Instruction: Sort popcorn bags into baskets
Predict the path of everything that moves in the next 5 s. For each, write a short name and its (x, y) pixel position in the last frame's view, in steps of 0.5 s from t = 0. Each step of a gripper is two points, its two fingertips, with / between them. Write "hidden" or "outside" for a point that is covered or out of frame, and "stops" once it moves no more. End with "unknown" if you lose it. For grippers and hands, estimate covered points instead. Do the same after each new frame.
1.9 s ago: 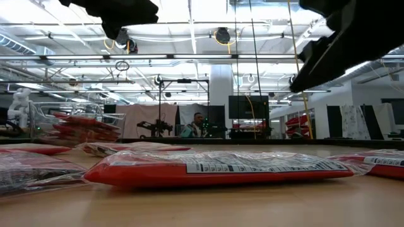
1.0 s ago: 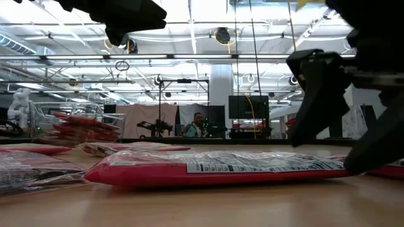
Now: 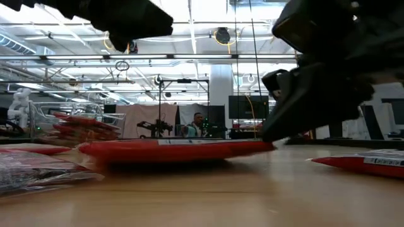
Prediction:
red popcorn bag: (177, 151) (179, 154) (180, 158) (181, 161) (185, 160) (181, 157) (161, 127) (156, 120) (156, 119) (167, 105) (184, 69)
robot's left gripper: (171, 31)/(171, 23) (169, 67)/(167, 58) (151, 105)/(147, 101) (139, 161)/(139, 161) (139, 168)/(138, 168) (146, 163)/(145, 164) (150, 63)/(149, 61) (158, 74)/(154, 72) (159, 97)/(159, 90) (165, 95)/(165, 94) (189, 41)/(189, 40)
robot's right gripper: (263, 137)/(263, 137) (242, 116)/(242, 116) (274, 135)/(256, 120) (279, 150)/(255, 130) (275, 161)/(251, 141) (251, 158)/(243, 150) (229, 118)/(229, 118) (209, 100)/(209, 100) (207, 102)/(207, 102) (207, 94)/(207, 94) (247, 59)/(249, 59)

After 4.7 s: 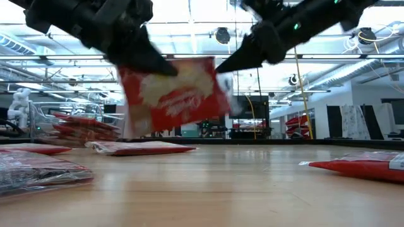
red popcorn bag: (174, 96) (191, 51) (203, 19) (207, 8) (205, 3) (204, 4) (203, 5) (208, 41) (213, 65) (217, 75) (216, 73)
robot's left gripper: (176, 74)/(176, 74) (194, 23)/(194, 22) (198, 7)/(198, 6) outside outside outside outside (197, 20)/(198, 16) (186, 58)/(190, 43) (200, 71)/(203, 57) (203, 64)/(203, 63)
robot's right gripper: (217, 73)/(218, 73) (260, 63)/(263, 65) (254, 54)/(258, 61) (225, 26)/(227, 38) (221, 18)/(221, 32) (232, 3)/(231, 17) (214, 7)/(215, 20) (212, 25)/(212, 28) (221, 60)/(221, 62) (223, 67)/(223, 69) (223, 67)/(222, 70)

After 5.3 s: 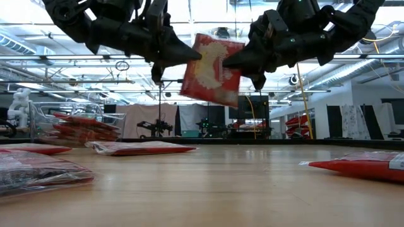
red popcorn bag: (213, 70) (176, 62) (132, 57) (100, 71) (95, 96) (91, 105) (88, 107) (86, 116) stops
robot's left gripper: (200, 57)/(200, 56) (176, 46)/(176, 46) (123, 44)/(123, 43) (95, 59)/(96, 59) (96, 84)/(96, 84) (90, 95)/(92, 95) (88, 96)/(90, 96) (82, 95)/(92, 95) (120, 82)/(125, 80) (161, 48)/(164, 44) (156, 56)/(158, 51)
robot's right gripper: (223, 63)/(223, 69) (240, 65)/(239, 73) (256, 78)/(253, 84) (263, 81)/(260, 87) (264, 77)/(260, 83) (264, 77)/(260, 83) (264, 77)/(260, 84) (264, 77)/(260, 84) (264, 77)/(260, 84) (262, 68)/(258, 77) (247, 68)/(244, 74)

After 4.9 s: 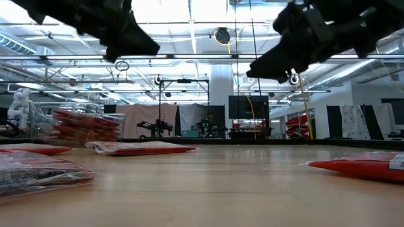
red popcorn bag: (142, 148) (142, 148) (142, 148) (144, 148) (147, 148) (152, 148) (162, 150) (169, 151) (167, 151) (163, 143) (180, 112)
robot's left gripper: (158, 53)/(160, 48) (161, 64)/(164, 59) (165, 68)/(168, 63) (165, 69)/(168, 63) (164, 71)/(167, 66) (153, 104)/(157, 100) (143, 153)/(148, 150) (152, 144)/(156, 141) (157, 138)/(161, 135) (167, 116)/(170, 111) (162, 79)/(166, 74)
robot's right gripper: (251, 68)/(248, 75) (232, 100)/(229, 100) (194, 127)/(195, 126) (189, 156)/(190, 152) (187, 157)/(187, 157) (211, 162)/(211, 162) (229, 151)/(226, 155) (212, 100)/(213, 108) (206, 151)/(208, 157) (205, 147)/(205, 147) (209, 97)/(209, 97)

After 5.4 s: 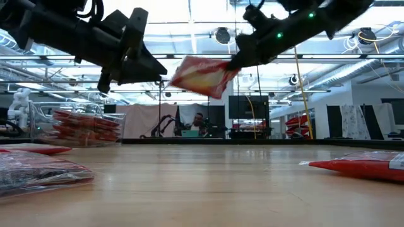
red popcorn bag: (204, 76) (213, 59) (222, 41) (225, 32) (220, 28) (214, 35) (195, 65) (192, 68) (199, 83) (204, 67) (207, 46)
robot's left gripper: (162, 77)/(167, 72) (169, 53)/(179, 38) (195, 25)/(209, 9) (186, 13)/outside (186, 20)/(196, 6) (201, 23)/(202, 22) (186, 47)/(186, 46) (187, 45)/(187, 45) (181, 57)/(185, 52) (179, 56)/(187, 46) (191, 50)/(195, 36)
robot's right gripper: (228, 67)/(228, 67) (249, 49)/(249, 49) (254, 42)/(254, 42) (255, 32)/(255, 32) (250, 29)/(250, 29) (249, 39)/(249, 39) (239, 61)/(240, 68) (204, 59)/(205, 71) (204, 66)/(204, 68) (222, 62)/(222, 63) (219, 37)/(219, 38)

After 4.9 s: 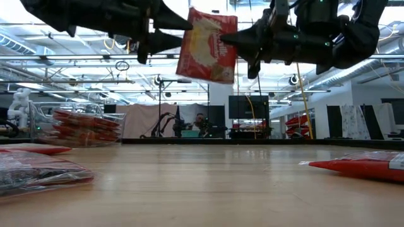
red popcorn bag: (208, 46) (206, 45) (183, 50) (156, 56) (129, 63) (108, 74) (97, 93) (92, 103) (91, 106) (90, 110) (87, 114)
robot's left gripper: (188, 43)/(192, 29) (199, 42)/(200, 38) (195, 35)/(195, 35) (161, 44)/(161, 44) (126, 60)/(127, 59) (107, 68)/(108, 68) (98, 85)/(99, 85) (92, 97)/(93, 96) (87, 98)/(93, 97) (94, 82)/(100, 82) (101, 102)/(102, 102)
robot's right gripper: (220, 40)/(220, 41) (218, 39)/(218, 40) (219, 36)/(219, 42) (220, 63)/(221, 70) (221, 68)/(222, 73) (223, 80)/(223, 84) stops

